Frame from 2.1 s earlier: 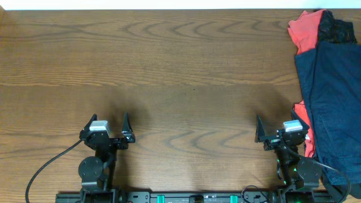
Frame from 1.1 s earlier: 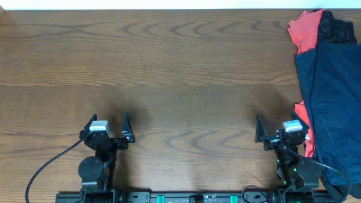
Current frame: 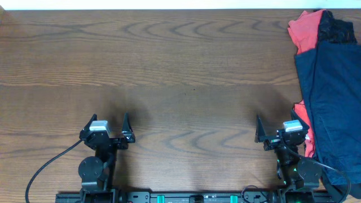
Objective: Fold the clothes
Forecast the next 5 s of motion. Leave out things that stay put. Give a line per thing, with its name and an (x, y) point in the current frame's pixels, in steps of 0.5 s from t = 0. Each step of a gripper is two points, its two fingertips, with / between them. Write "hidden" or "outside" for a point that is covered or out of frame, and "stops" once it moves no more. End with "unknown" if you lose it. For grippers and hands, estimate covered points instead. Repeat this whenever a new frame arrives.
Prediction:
navy blue shorts: (337, 112) (337, 112) (337, 112) (337, 112) (337, 112) (337, 112) (337, 112) (337, 112) (331, 109) (315, 106) (313, 105)
navy blue garment with buttons: (333, 113) (333, 113) (333, 113) (333, 113) (333, 113) (333, 113) (333, 113) (333, 113) (329, 110) (315, 106) (313, 105)
red garment: (311, 82) (311, 82) (311, 82) (311, 82) (311, 82) (311, 82) (311, 82) (311, 82) (306, 72) (298, 59) (297, 59)
plain black garment: (337, 179) (337, 179) (337, 179) (337, 179) (337, 179) (337, 179) (337, 179) (337, 179) (317, 170) (279, 154) (279, 154)
robot's left gripper: (97, 115)/(127, 114) (97, 115)/(127, 114) (97, 115)/(127, 114) (107, 120)/(135, 121) (104, 122)/(133, 120) (105, 123)/(133, 120) (105, 125)/(133, 122) stops
robot's right gripper: (258, 116)/(289, 110) (258, 116)/(289, 110) (258, 116)/(289, 110) (268, 117)/(299, 117) (273, 112)/(305, 115) (300, 123)/(328, 137) (314, 125)/(336, 143) (320, 133)/(321, 134) (300, 109)/(300, 109) (276, 92)/(276, 92) (274, 90)/(279, 91)

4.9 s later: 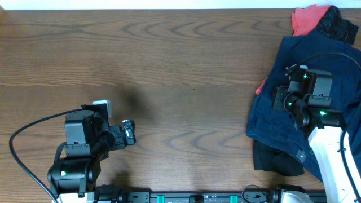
robot's right gripper: (274, 91)/(278, 91) (264, 109)/(272, 109) (251, 124)/(262, 124) (254, 124)/(261, 124) (255, 125)/(260, 126) (257, 128)/(257, 128) (247, 93)/(247, 93) (234, 99)/(243, 96) (241, 125)/(259, 126) (248, 128)/(258, 129) (257, 126)/(257, 126)

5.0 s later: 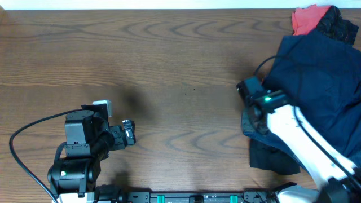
navy blue shorts: (311, 105) (292, 99) (257, 98) (238, 95) (234, 94) (234, 94) (234, 94) (226, 92) (187, 80) (172, 77) (171, 77)
plain black garment: (275, 153) (270, 152) stops
robot's left gripper: (105, 126)/(134, 123) (105, 126)/(133, 123) (105, 126)/(133, 123) (108, 125)/(136, 122) (127, 125)/(151, 117) (152, 116)/(173, 108) (157, 100)/(176, 90) (167, 87)/(167, 87) (129, 59)/(129, 59) (131, 85)/(141, 66) (143, 112)/(163, 101)
robot's right gripper: (257, 126)/(257, 126) (223, 78)/(223, 78) (153, 73)/(153, 73) (192, 91)/(219, 84) (255, 82)/(287, 88) (264, 83)/(296, 90) (264, 85)/(296, 93) (264, 87)/(297, 94) (264, 88)/(297, 95) (290, 84)/(291, 85) (273, 100)/(273, 100)

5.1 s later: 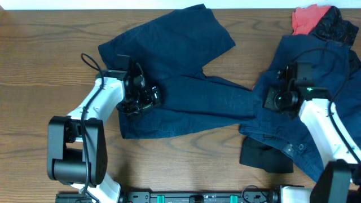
navy blue garment with buttons: (309, 107) (309, 106) (332, 101) (333, 107) (334, 114) stops
red garment: (297, 59) (297, 59) (314, 54) (313, 61) (312, 70) stops
black patterned garment: (336, 28) (336, 28) (344, 26) (342, 30) (339, 37) stops
plain black garment: (267, 151) (267, 151) (313, 159) (321, 170) (327, 182) stops
robot's left gripper: (142, 115)/(163, 105) (138, 119)/(161, 110) (138, 119)/(161, 110) (138, 120)/(161, 111) (138, 120)/(161, 111) (137, 121)/(160, 112) (122, 120)/(146, 109) (118, 135)/(142, 122) (121, 141)/(140, 126) (120, 140)/(138, 123) (126, 144)/(136, 131)
robot's right gripper: (270, 102)/(270, 102) (263, 108)/(266, 109) (306, 115)/(312, 119) (318, 145)/(322, 149) (326, 136)/(330, 141) (316, 113)/(324, 120) (276, 106)/(297, 117) (253, 109)/(275, 115) (255, 111)/(273, 116) (249, 114)/(266, 122) (247, 115)/(265, 124)

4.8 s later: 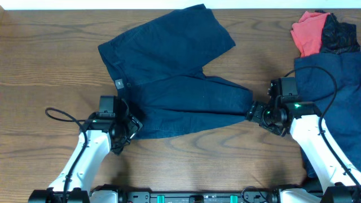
navy blue shorts: (170, 77) (170, 78) (168, 82) (167, 85) (167, 87) (168, 89) (172, 90) (173, 86) (170, 86) stops
robot's left gripper: (123, 143)/(138, 126) (131, 137)/(131, 136) (129, 146)/(130, 146) (129, 147)/(129, 147) (129, 150)/(129, 149) (130, 153)/(131, 153) (132, 153)/(133, 153) (114, 117)/(115, 117) (107, 95)/(107, 94) (96, 100)/(109, 83) (107, 91)/(122, 76)
robot's right gripper: (247, 114)/(264, 124) (248, 117)/(265, 127) (239, 118)/(256, 127) (238, 130)/(254, 141) (236, 122)/(248, 131) (253, 125)/(253, 125) (269, 92)/(269, 92) (234, 42)/(234, 42) (213, 41)/(213, 41) (205, 42)/(229, 37) (229, 59)/(251, 58)

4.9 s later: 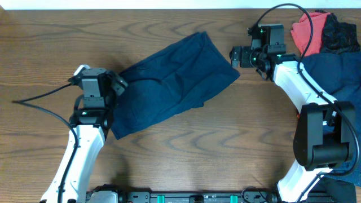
navy blue shorts: (169, 85) (169, 85) (170, 86) (186, 94) (194, 96) (195, 96) (199, 96) (196, 100) (182, 101) (173, 108) (174, 108)
robot's left gripper: (102, 90)/(116, 74) (115, 100)/(131, 87) (117, 103)/(131, 93) (133, 105)/(137, 102) (121, 101)/(140, 91) (121, 116)/(141, 104) (141, 107)/(142, 106) (137, 106)/(137, 106) (132, 100)/(133, 100) (129, 84)/(129, 84) (128, 84)/(128, 84)
robot's right gripper: (231, 54)/(255, 53) (220, 72)/(240, 71) (226, 78)/(226, 78) (249, 98)/(249, 98) (252, 88)/(274, 93) (254, 82)/(281, 88) (241, 86)/(265, 87) (221, 80)/(221, 80) (185, 108)/(185, 108) (155, 122)/(155, 122) (206, 93)/(208, 92)

